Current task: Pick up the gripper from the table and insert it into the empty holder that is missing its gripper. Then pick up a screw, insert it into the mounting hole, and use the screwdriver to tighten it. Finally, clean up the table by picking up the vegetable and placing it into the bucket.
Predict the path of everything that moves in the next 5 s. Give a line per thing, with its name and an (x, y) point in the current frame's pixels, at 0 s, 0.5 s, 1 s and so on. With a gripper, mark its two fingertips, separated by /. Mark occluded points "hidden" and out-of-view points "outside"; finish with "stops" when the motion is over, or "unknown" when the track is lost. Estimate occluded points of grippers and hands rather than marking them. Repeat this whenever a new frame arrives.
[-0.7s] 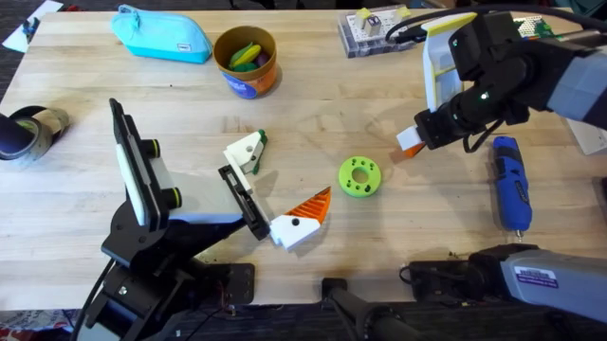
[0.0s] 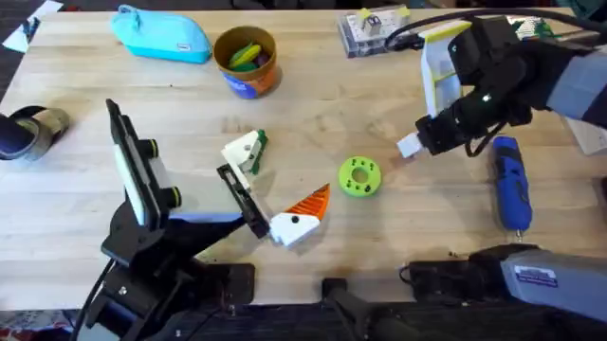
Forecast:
small screw: hidden hidden hidden (381, 130) (333, 138) (322, 162) (314, 158) (276, 160) (265, 166) (257, 169) (250, 170)
robot's right gripper: (407, 152)/(421, 146) (411, 146)/(426, 140) (419, 145)/(419, 145) (394, 109)/(394, 109) (343, 115)/(343, 115) (345, 142)/(345, 142) (339, 144)/(339, 144) (299, 145)/(299, 145) (289, 147)/(289, 147) (287, 148)/(287, 148) (279, 153)/(279, 153)

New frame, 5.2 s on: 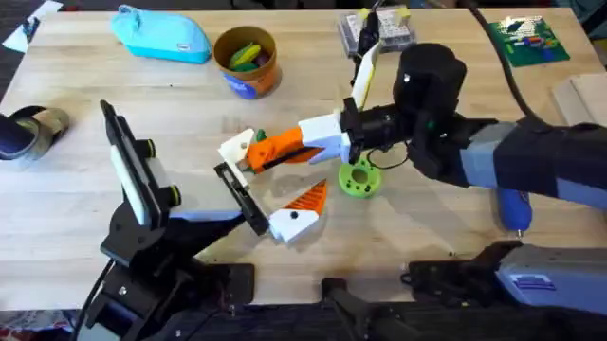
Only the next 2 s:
small screw: (249, 170) (236, 161) stops
robot's left gripper: (292, 140)/(327, 181) (279, 132)/(318, 167) stops
robot's right gripper: (277, 151)/(277, 151) (261, 140)/(261, 140) (258, 135)/(258, 135) (249, 141)/(249, 141) (247, 139)/(248, 140)

